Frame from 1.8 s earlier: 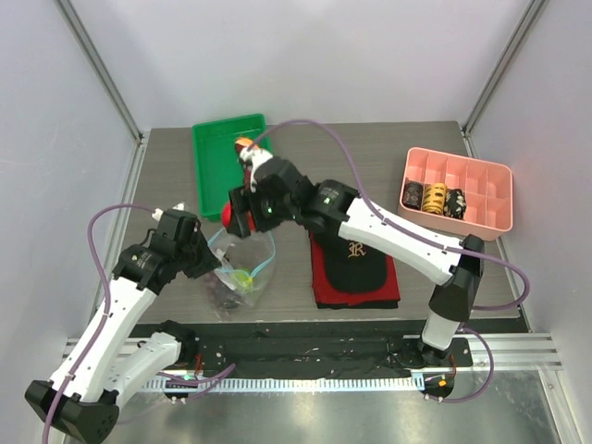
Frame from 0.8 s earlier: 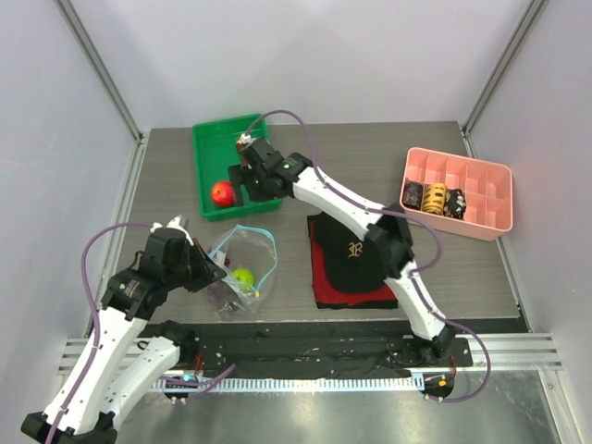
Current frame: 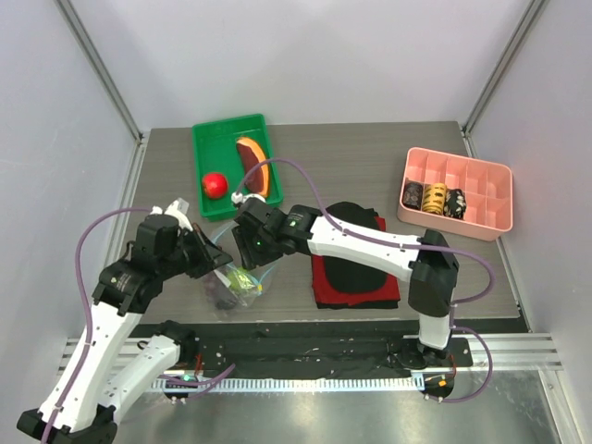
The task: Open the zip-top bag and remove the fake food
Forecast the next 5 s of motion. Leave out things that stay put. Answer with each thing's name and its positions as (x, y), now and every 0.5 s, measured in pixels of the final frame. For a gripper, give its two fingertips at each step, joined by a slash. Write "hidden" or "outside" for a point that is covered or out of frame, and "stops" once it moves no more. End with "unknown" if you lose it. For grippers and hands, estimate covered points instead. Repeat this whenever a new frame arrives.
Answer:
clear zip-top bag with blue seal: (238, 270) (244, 263) (240, 279) (238, 277) (238, 279) (238, 279) (260, 279) (245, 250) (235, 228) (236, 227) (243, 253)
red apple: (215, 185) (214, 186) (215, 188) (215, 186) (215, 186) (215, 186) (215, 186) (215, 186) (215, 186) (214, 184) (214, 172)
green fruit: (240, 279) (246, 275) (242, 284) (243, 282) (241, 279) (240, 275) (252, 262) (235, 218) (228, 187) (234, 174) (228, 195)
dark purple round fruit: (225, 298) (230, 293) (227, 301) (228, 301) (231, 303) (234, 303) (253, 299) (230, 256) (222, 236) (226, 238) (242, 282)
bunch of purple grapes: (218, 284) (227, 276) (222, 287) (221, 289) (222, 291) (227, 293) (269, 290) (243, 249) (229, 231) (230, 233) (232, 253)
robot's left gripper: (231, 257)/(231, 257) (235, 242)/(235, 242) (221, 271)/(221, 271) (232, 267)/(232, 267) (231, 272)/(231, 272) (226, 282)/(226, 282) (225, 270)/(225, 270) (223, 261)/(223, 261) (226, 253)/(226, 253) (230, 245)/(230, 245) (224, 255)/(224, 255)
robot's right gripper: (245, 266)/(259, 260) (245, 271)/(267, 261) (238, 290)/(259, 281) (230, 272)/(247, 267) (229, 283)/(251, 277) (232, 281)/(249, 276) (243, 274)/(262, 265) (220, 223)/(239, 219) (213, 186)/(226, 198) (208, 161)/(222, 186) (228, 221)/(248, 223)

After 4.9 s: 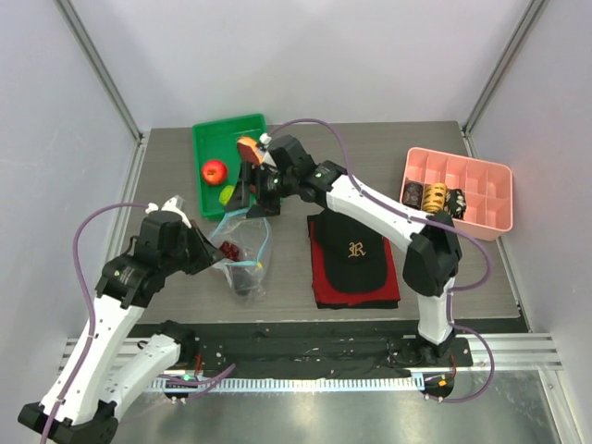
clear zip-top bag with blue seal: (242, 253) (246, 259) (247, 266) (246, 274) (241, 280) (243, 280) (244, 278) (245, 276) (245, 277) (244, 279) (240, 280)
dark purple round fruit: (242, 281) (242, 291) (241, 292) (238, 297) (236, 286) (238, 272) (244, 226) (248, 195) hidden (249, 196) (249, 196)
bunch of purple grapes: (231, 253) (237, 259) (241, 269) (241, 275) (237, 279) stops
robot's left gripper: (223, 254)/(223, 254) (230, 252)/(230, 252) (233, 247)/(233, 247) (231, 256)/(231, 256) (226, 267)/(226, 267) (217, 271)/(217, 271) (219, 271)/(220, 271) (221, 272)/(221, 272) (223, 269)/(223, 269) stops
robot's right gripper: (225, 211)/(246, 216) (250, 237)/(257, 235) (241, 267)/(246, 266) (230, 294)/(252, 287) (221, 301)/(242, 293) (235, 273)/(251, 267) (229, 176)/(245, 173) (232, 192)/(261, 184) (232, 236)/(250, 229) (239, 276)/(247, 274) (219, 281)/(242, 277)

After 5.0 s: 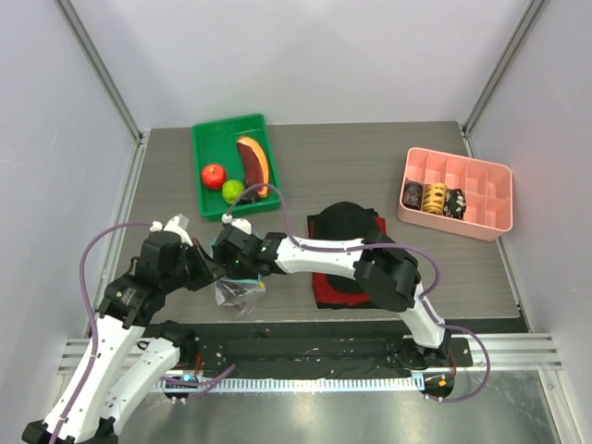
clear zip-top bag with blue seal: (240, 280) (231, 282) (240, 263) (244, 240) (241, 239) (233, 256) (218, 259) (196, 265) (199, 266) (206, 276) (200, 282)
green fruit: (233, 191) (233, 191) (233, 191) (233, 191) (233, 191) (233, 191) (233, 191) (232, 192) (221, 195) (215, 198) (215, 198)
bunch of purple grapes: (235, 277) (227, 276) (235, 268) (237, 256) (235, 273) (236, 271) (230, 199) (241, 177) (239, 183) stops
robot's left gripper: (226, 270)/(226, 270) (218, 277)/(218, 277) (217, 272)/(217, 272) (220, 272)/(220, 272) (218, 255)/(218, 255) (216, 250)/(216, 250) (206, 265)/(206, 265) (181, 270)/(181, 270) (184, 263)/(185, 263) (194, 274)/(221, 257) (219, 258)/(244, 239)
robot's right gripper: (218, 282)/(242, 277) (228, 283)/(231, 282) (239, 264)/(240, 264) (237, 245)/(238, 246) (241, 271)/(243, 272) (238, 279)/(240, 279) (225, 206)/(226, 207) (240, 176)/(242, 176) (232, 165)/(260, 166) (283, 186)/(317, 185) (332, 224)/(367, 228)

